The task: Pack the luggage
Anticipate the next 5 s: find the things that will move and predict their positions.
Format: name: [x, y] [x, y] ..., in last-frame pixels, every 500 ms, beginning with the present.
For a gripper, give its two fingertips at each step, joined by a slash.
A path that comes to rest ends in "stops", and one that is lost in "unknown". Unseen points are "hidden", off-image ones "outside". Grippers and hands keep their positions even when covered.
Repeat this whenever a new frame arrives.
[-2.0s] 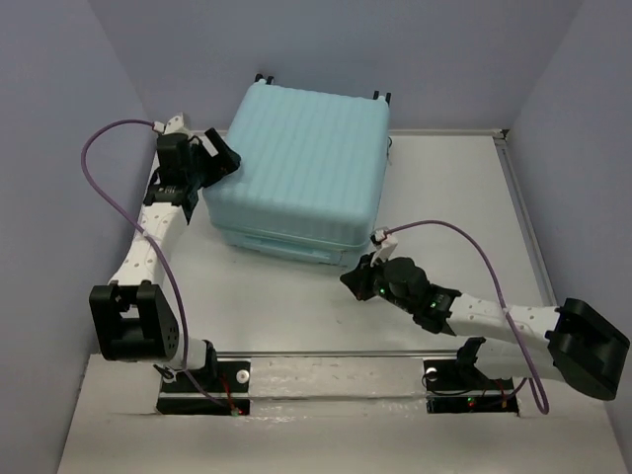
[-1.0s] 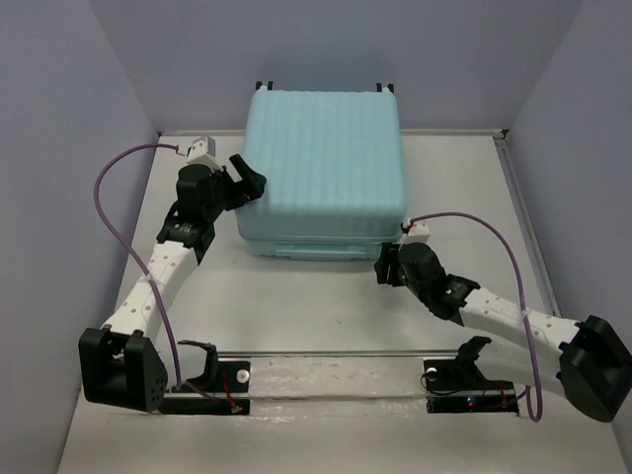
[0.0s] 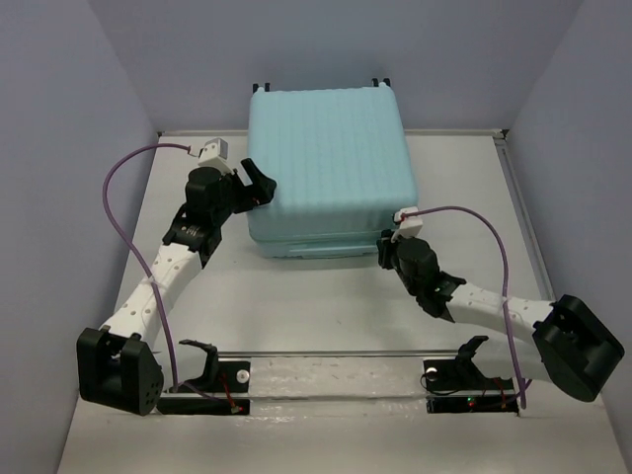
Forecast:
light blue hard-shell suitcase: [329, 172] [334, 170] [334, 170] [334, 170] [337, 179] [339, 185] [347, 189] [347, 189] [342, 184] [332, 185] [343, 181]
robot's left gripper: [247, 191]/[275, 183] [255, 193]/[283, 187] [255, 193]/[283, 187] [256, 194]/[284, 187] [255, 193]/[283, 186] [256, 200]/[285, 194] [263, 208]/[292, 204] [258, 202]/[288, 200] [269, 211]/[300, 210] [301, 240]/[332, 242] [317, 222]/[349, 224]
robot's right gripper: [378, 239]/[386, 237] [388, 230]/[400, 229] [392, 229]/[398, 229] [394, 233]/[394, 233] [302, 262]/[302, 262] [251, 265]/[251, 265] [270, 293]/[291, 271] [420, 144]/[451, 149] [385, 144]/[407, 147] [352, 116]/[373, 116] [345, 97]/[363, 91]

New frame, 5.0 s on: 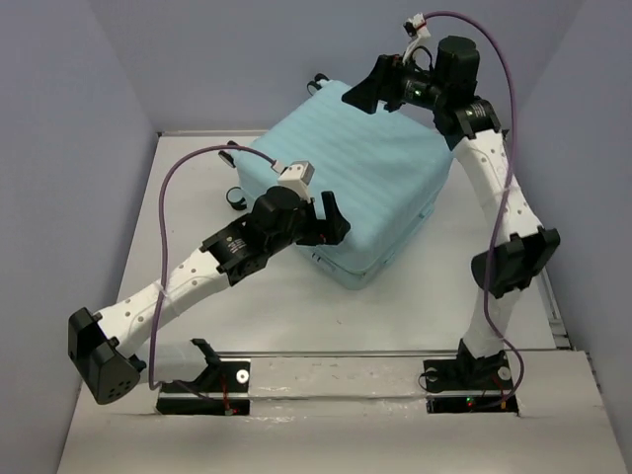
robot's left gripper: [317, 222]/[349, 224] [313, 208]/[343, 210] [310, 251]/[335, 254] [322, 246]/[348, 250] [324, 246]/[348, 250] [331, 247]/[354, 251] [335, 248]/[357, 253] [335, 248]/[357, 253] [335, 248]/[357, 253] [334, 246]/[356, 250] [336, 250]/[360, 254]
robot's right gripper: [345, 97]/[363, 91] [372, 252]/[372, 252] [360, 283]/[372, 276] [354, 285]/[365, 280] [363, 278]/[369, 276] [357, 289]/[357, 289] [352, 287]/[374, 280] [359, 276]/[371, 272] [362, 274]/[370, 273] [368, 276]/[369, 275] [338, 283]/[339, 283]

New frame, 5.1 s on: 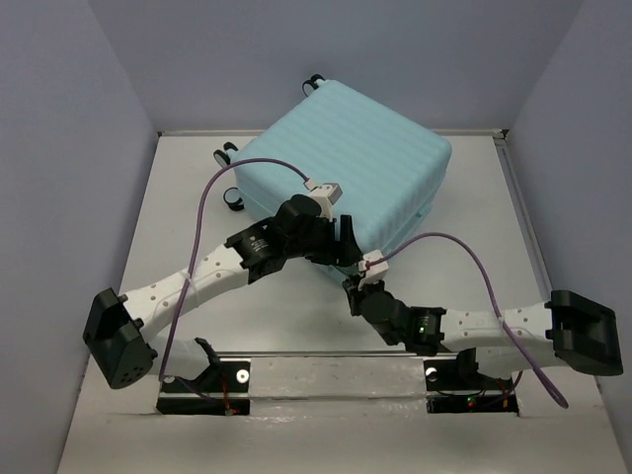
light blue hard-shell suitcase: [339, 178] [342, 180] [342, 180] [342, 180] [342, 180] [342, 180] [342, 180] [329, 185] [311, 193] stops
robot's left gripper: [339, 250]/[362, 254] [342, 247]/[369, 250] [224, 165]/[250, 151] [232, 173]/[250, 153] [237, 164]/[249, 142] [233, 159]/[242, 141] [235, 152]/[240, 138] [226, 166]/[231, 152] [200, 204]/[205, 190] [197, 217]/[203, 203] [203, 218]/[210, 204]
robot's right gripper: [339, 284]/[340, 284] [337, 286]/[347, 282] [380, 283]/[382, 282] [373, 295]/[374, 295] [370, 298]/[371, 298] [366, 301]/[373, 298] [357, 300]/[383, 290] [393, 248]/[398, 248] [390, 217]/[397, 216] [393, 252]/[394, 252] [374, 271]/[384, 267]

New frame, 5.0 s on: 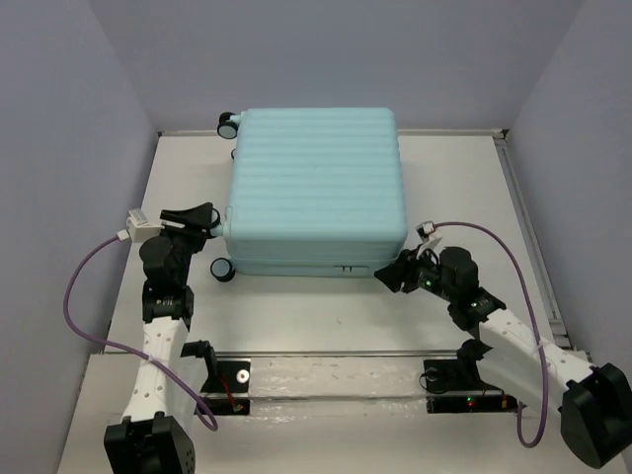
light blue hard-shell suitcase: [315, 193] [320, 191] [324, 190] [329, 189] [325, 183] [344, 185] [361, 185] [358, 187] [364, 188] stops
robot's left gripper: [204, 217]/[210, 204] [209, 217]/[216, 204] [210, 215]/[217, 202] [233, 225]/[242, 216] [265, 233]/[276, 226] [313, 237]/[325, 236] [385, 211]/[387, 211] [317, 183]/[343, 187] [224, 210]/[255, 207] [230, 203]/[262, 205] [248, 198]/[274, 203]
robot's right gripper: [375, 271]/[383, 267] [384, 263]/[386, 263] [348, 273]/[348, 273] [339, 260]/[339, 260] [296, 286]/[296, 286] [337, 286]/[337, 286] [338, 282]/[338, 282] [334, 287]/[334, 287] [357, 291]/[357, 291] [372, 288]/[372, 288] [368, 291]/[372, 290]

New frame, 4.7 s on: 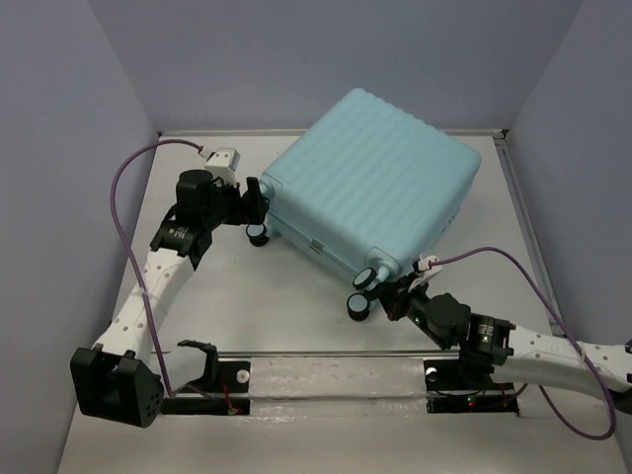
light blue hard-shell suitcase: [368, 189] [368, 189] [363, 178] [335, 166] [345, 166] [344, 168] [343, 170] [342, 171] [340, 169] [338, 168] [344, 166]
robot's left gripper: [236, 201]/[267, 205] [252, 197]/[271, 201] [260, 202]/[278, 206] [250, 214]/[268, 215] [279, 223]/[294, 220] [275, 226]/[289, 223] [266, 225]/[279, 221] [266, 225]/[279, 221] [266, 225]/[278, 221] [266, 225]/[277, 221] [294, 226]/[304, 220]
robot's right gripper: [369, 288]/[369, 288] [365, 298]/[382, 289] [399, 263]/[407, 263] [394, 236]/[407, 235] [380, 254]/[389, 251] [399, 253]/[410, 254] [396, 250]/[410, 250] [400, 240]/[413, 239] [398, 235]/[407, 234] [397, 233]/[399, 232] [323, 256]/[323, 256]

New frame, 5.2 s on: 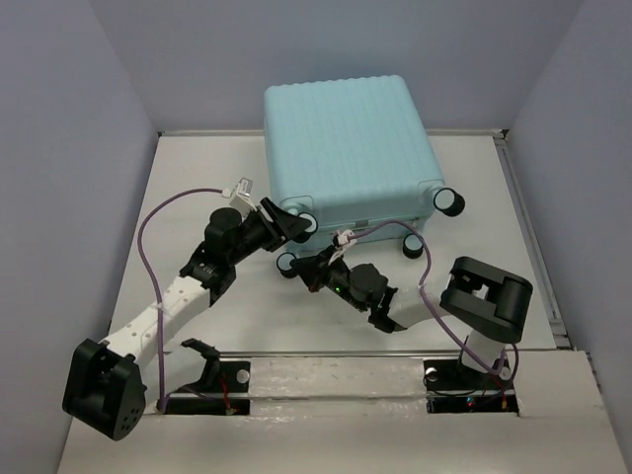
light blue hard-shell suitcase: [350, 165] [345, 167] [343, 166] [340, 165] [338, 164] [336, 163] [339, 164] stops
robot's left gripper: [300, 227]/[310, 221] [283, 225]/[293, 218] [281, 226]/[292, 219] [281, 225]/[291, 218] [279, 224]/[289, 217] [276, 223]/[287, 216] [301, 228]/[310, 221] [301, 228]/[310, 221] [298, 230]/[308, 223] stops
robot's right gripper: [291, 258]/[291, 258] [386, 251]/[399, 251] [393, 233]/[407, 233] [394, 231]/[401, 231] [396, 225]/[399, 225] [392, 225]/[392, 225] [273, 275]/[273, 275] [287, 274]/[290, 272] [354, 243]/[372, 242] [350, 226]/[368, 225] [359, 231]/[359, 231]

